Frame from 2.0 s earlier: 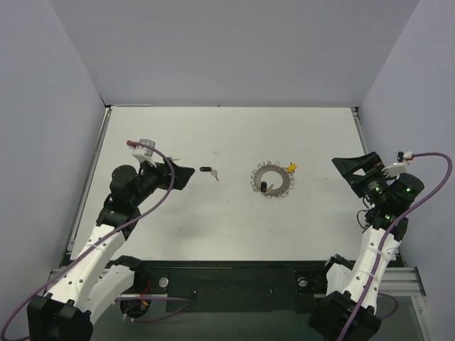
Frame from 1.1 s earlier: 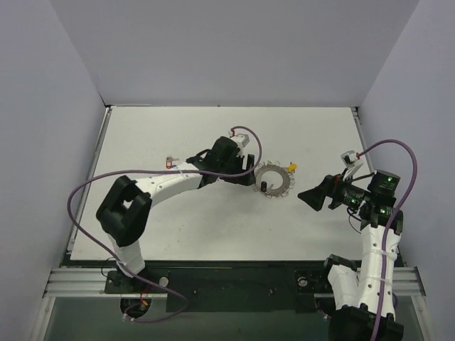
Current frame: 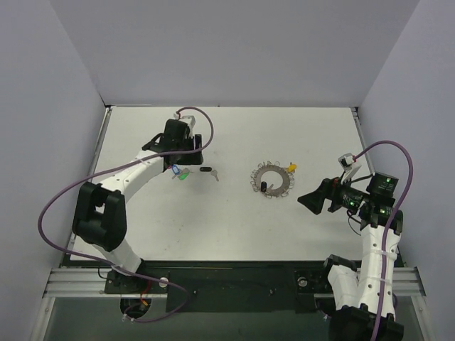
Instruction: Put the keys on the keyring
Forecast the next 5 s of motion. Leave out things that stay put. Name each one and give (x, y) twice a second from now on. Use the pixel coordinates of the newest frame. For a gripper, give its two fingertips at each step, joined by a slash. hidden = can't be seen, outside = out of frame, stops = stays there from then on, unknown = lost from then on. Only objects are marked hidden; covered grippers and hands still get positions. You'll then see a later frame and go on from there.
robot's left gripper: (187, 160)/(202, 161) (183, 163)/(194, 162) (185, 163)/(194, 162) (185, 168)/(192, 167) (186, 170)/(193, 169) (184, 173)/(191, 172) (182, 173)/(189, 173) (181, 173)/(189, 174) (181, 172)/(191, 174) (183, 167)/(192, 168) (184, 170)/(189, 171)

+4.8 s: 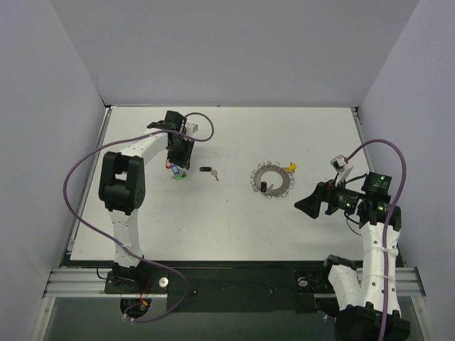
key with green tag: (181, 176) (180, 177) (179, 177) (179, 177) (179, 177) (179, 177) (179, 177) (179, 178) (178, 179) (202, 192) (237, 200)
robot's left gripper: (183, 168)/(189, 169) (185, 172)/(189, 173) (185, 173)/(189, 174) (185, 173)/(189, 174) (184, 172)/(189, 173) (184, 172)/(189, 173) (183, 174)/(188, 175) (184, 175)/(187, 175) (185, 177)/(185, 177) (205, 185)/(205, 185) (253, 194)/(253, 194)
robot's right gripper: (295, 204)/(311, 195) (295, 205)/(311, 195) (295, 205)/(311, 195) (294, 205)/(311, 195) (295, 205)/(311, 195) (294, 206)/(310, 195) (294, 206)/(310, 196) (294, 206)/(310, 196) (294, 206)/(310, 196) (294, 210)/(310, 198) (293, 234)/(297, 211)

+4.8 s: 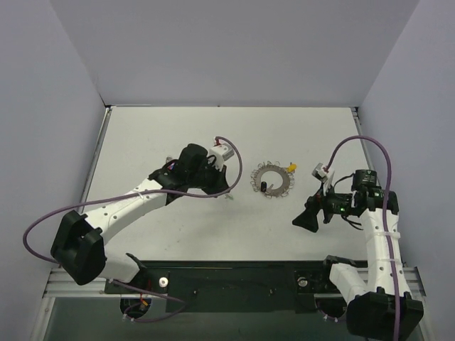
key with green tag: (228, 196) (246, 205) (264, 214) (272, 217) (273, 217) (274, 217) (275, 218) (275, 220) (277, 222) (283, 225) (288, 227)
robot's left gripper: (229, 190)/(229, 190) (263, 213)/(263, 213) (274, 213)/(274, 213) (275, 211)/(275, 211) (275, 209)/(275, 209) (276, 211)/(276, 211) (277, 213)/(277, 213) (277, 214)/(277, 214) (277, 213)/(278, 214) (265, 201)/(269, 214) (274, 222)/(275, 228)
robot's right gripper: (293, 222)/(305, 205) (293, 233)/(292, 211) (288, 223)/(283, 206) (287, 219)/(284, 209) (283, 219)/(283, 209) (280, 218)/(280, 211) (278, 219)/(278, 213) (277, 218)/(277, 215) (277, 219)/(277, 217) (285, 224)/(285, 222) (290, 225)/(290, 223)

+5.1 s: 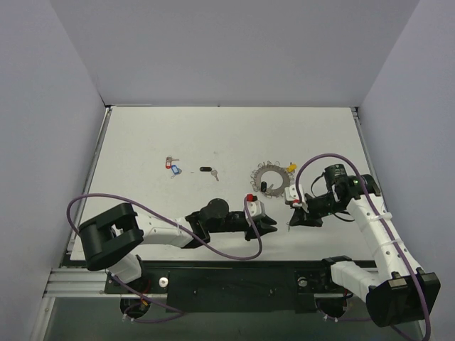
key with green tag: (289, 227) (287, 227) (287, 228) (287, 228) (285, 227) (277, 227) (270, 229) (277, 225) (280, 223) stops
robot's left gripper: (276, 223)/(277, 229) (281, 220)/(282, 225) (285, 220)/(286, 225) (286, 223)/(286, 225) (286, 226)/(286, 226) (277, 224)/(277, 224) (273, 224)/(273, 224) (277, 220)/(277, 220) (278, 220)/(278, 220) (279, 220)/(279, 220) (276, 215)/(278, 224)
robot's right gripper: (290, 225)/(290, 223) (289, 225)/(289, 223) (289, 225)/(289, 223) (289, 225)/(288, 223) (289, 227)/(288, 223) (290, 231)/(289, 213) (285, 224)/(285, 215) (284, 221)/(284, 215) (282, 221)/(282, 217) stops

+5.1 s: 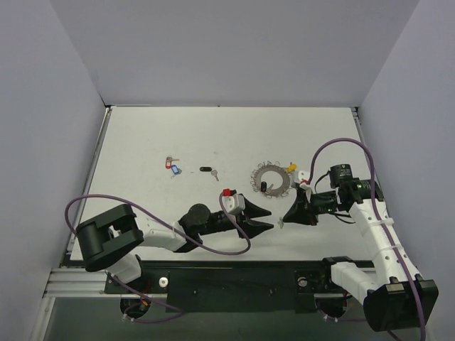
key with green tag: (281, 223) (289, 224) (291, 227) (291, 227) (291, 228) (291, 227) (287, 222) (284, 217) stops
robot's left gripper: (271, 213)/(274, 225) (275, 201)/(279, 219) (285, 216)/(286, 226) (289, 219)/(290, 224) (292, 221)/(293, 225) (293, 223)/(293, 223) (282, 217)/(282, 217) (283, 210)/(283, 210) stops
robot's right gripper: (283, 220)/(283, 218) (292, 222)/(292, 220) (293, 225)/(293, 223) (293, 225)/(293, 223) (293, 226)/(293, 224) (294, 227)/(294, 224) (292, 225)/(293, 211) (288, 214)/(287, 207) (287, 213)/(286, 208) (285, 212)/(284, 208) (285, 214)/(284, 211)

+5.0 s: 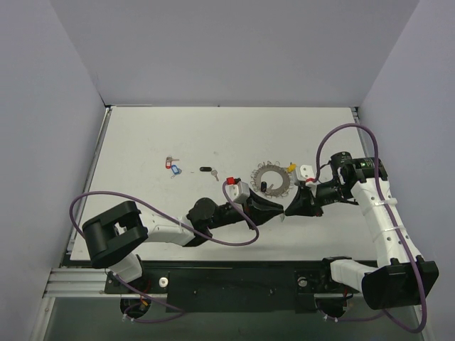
key with green tag: (282, 217) (294, 220) (294, 217) (294, 221) (293, 220) (293, 220) (292, 219) (289, 217) (286, 215) (284, 214) (283, 213)
robot's left gripper: (282, 206)/(283, 209) (264, 190)/(270, 209) (280, 211)/(282, 222) (288, 207)/(290, 216) (292, 210)/(293, 217) (294, 213)/(294, 217) (295, 215)/(295, 215) (292, 215)/(292, 215) (285, 207)/(285, 207) stops
robot's right gripper: (285, 214)/(285, 212) (297, 218)/(296, 216) (298, 218)/(298, 216) (298, 218)/(298, 216) (297, 218)/(297, 216) (297, 218)/(297, 216) (297, 220)/(297, 218) (298, 218)/(298, 212) (295, 218)/(292, 204) (287, 210)/(285, 204) (284, 210)/(284, 208)

